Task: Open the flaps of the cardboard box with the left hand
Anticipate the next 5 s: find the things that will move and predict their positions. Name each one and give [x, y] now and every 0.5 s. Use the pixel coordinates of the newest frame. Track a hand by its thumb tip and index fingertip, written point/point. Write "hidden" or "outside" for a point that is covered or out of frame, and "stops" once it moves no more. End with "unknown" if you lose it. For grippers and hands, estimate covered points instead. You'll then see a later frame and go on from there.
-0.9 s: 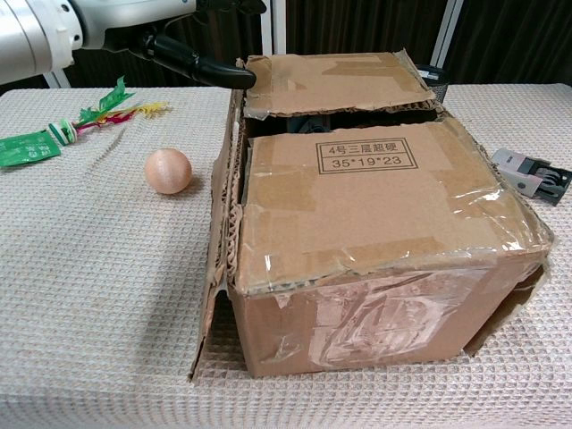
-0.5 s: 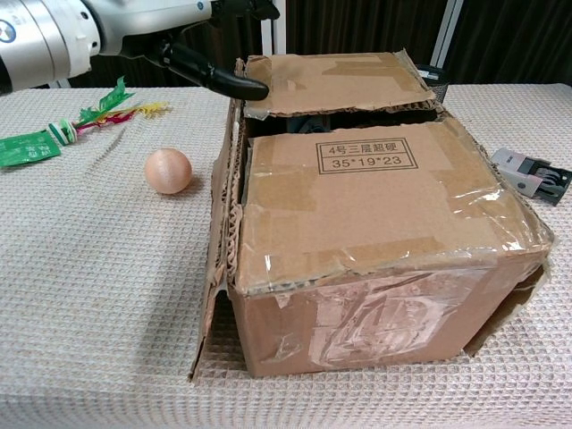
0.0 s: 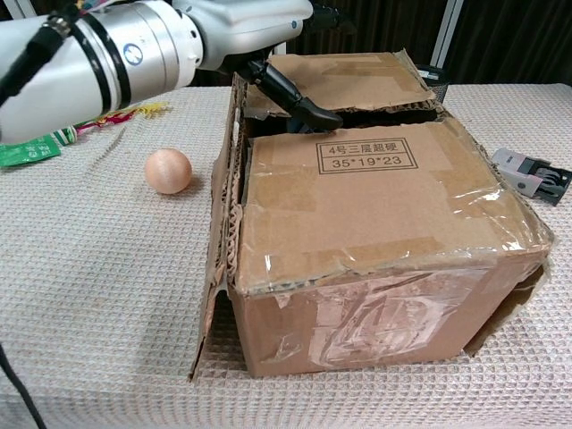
brown cardboard box: [366, 214] [366, 213] [348, 194] [337, 190] [337, 200] [337, 200] [337, 200] [337, 200] [337, 201] [341, 211] [354, 183]
left robot hand: [341, 122]/[353, 30] [329, 129]/[363, 26] outside outside outside outside [272, 12]/[316, 59] [323, 16]/[343, 55] [340, 60]/[345, 82] [350, 0]/[376, 22] outside

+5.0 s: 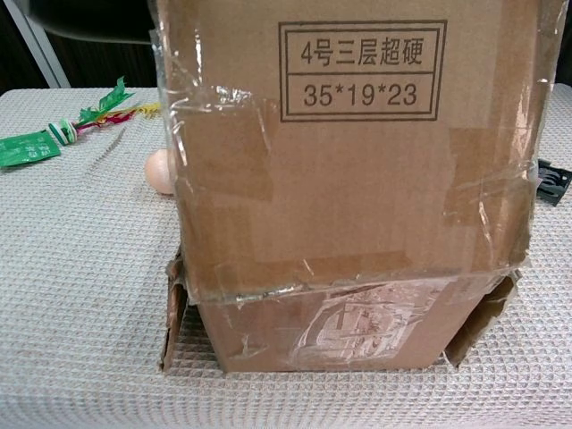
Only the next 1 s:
brown cardboard box: [354, 183] [352, 248] [352, 248]

